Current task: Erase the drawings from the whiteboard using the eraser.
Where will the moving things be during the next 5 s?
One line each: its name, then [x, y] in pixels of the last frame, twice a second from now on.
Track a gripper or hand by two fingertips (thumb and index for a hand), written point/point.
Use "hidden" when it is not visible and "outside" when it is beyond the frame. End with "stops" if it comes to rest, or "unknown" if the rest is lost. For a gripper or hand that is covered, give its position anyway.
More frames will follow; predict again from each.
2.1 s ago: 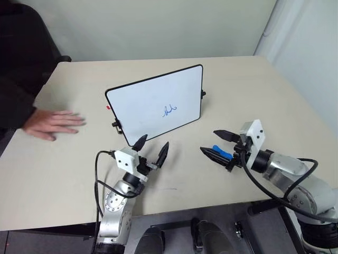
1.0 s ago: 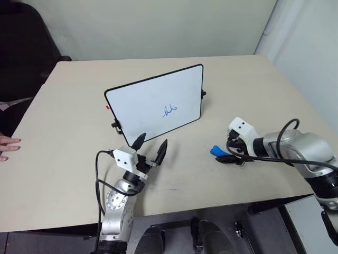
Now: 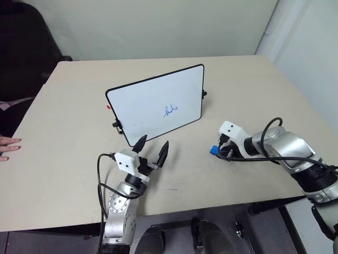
blue whiteboard eraser: [220, 153] [203, 138] [187, 119] [176, 112] [161, 113] [152, 117] [166, 107] [152, 113] [142, 121] [154, 113] [147, 117]
left gripper: [147, 134]/[168, 140] [144, 134]/[165, 140] [142, 134]/[164, 140] [141, 133]/[162, 140] [140, 134]/[162, 140] [141, 135]/[162, 141] [138, 135]/[160, 140] [134, 135]/[156, 140] [133, 135]/[155, 141] [135, 133]/[157, 139] [136, 133]/[158, 139]
right gripper: [218, 156]/[223, 150] [198, 139]/[204, 133] [182, 120]/[189, 115] [172, 113]/[178, 109] [158, 114]/[164, 110] [148, 118]/[155, 113] [163, 108]/[170, 104] [149, 115]/[156, 110] [139, 122]/[146, 117] [151, 115]/[158, 110] [144, 118]/[151, 113]
human hand: [9, 159]/[21, 147] [6, 160]/[18, 149] [4, 163]/[15, 151] [1, 166]/[11, 154] [0, 170]/[5, 158] [0, 170]/[4, 159] [0, 168]/[7, 156] outside outside outside outside

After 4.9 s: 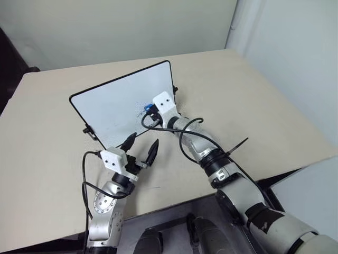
blue whiteboard eraser: [152, 114] [141, 120] [150, 114] [151, 113] [147, 120] [149, 119] [149, 115] [148, 111] [151, 122] [155, 98] [195, 114]
right gripper: [149, 115]/[156, 111] [138, 121]/[145, 116] [146, 115]/[153, 110] [147, 114]/[154, 109] [143, 121]/[150, 116] [146, 120]/[152, 115] [145, 116]/[151, 111] [145, 112]/[151, 106] [147, 123]/[153, 117] [151, 99]/[157, 94] [192, 116]/[199, 110]

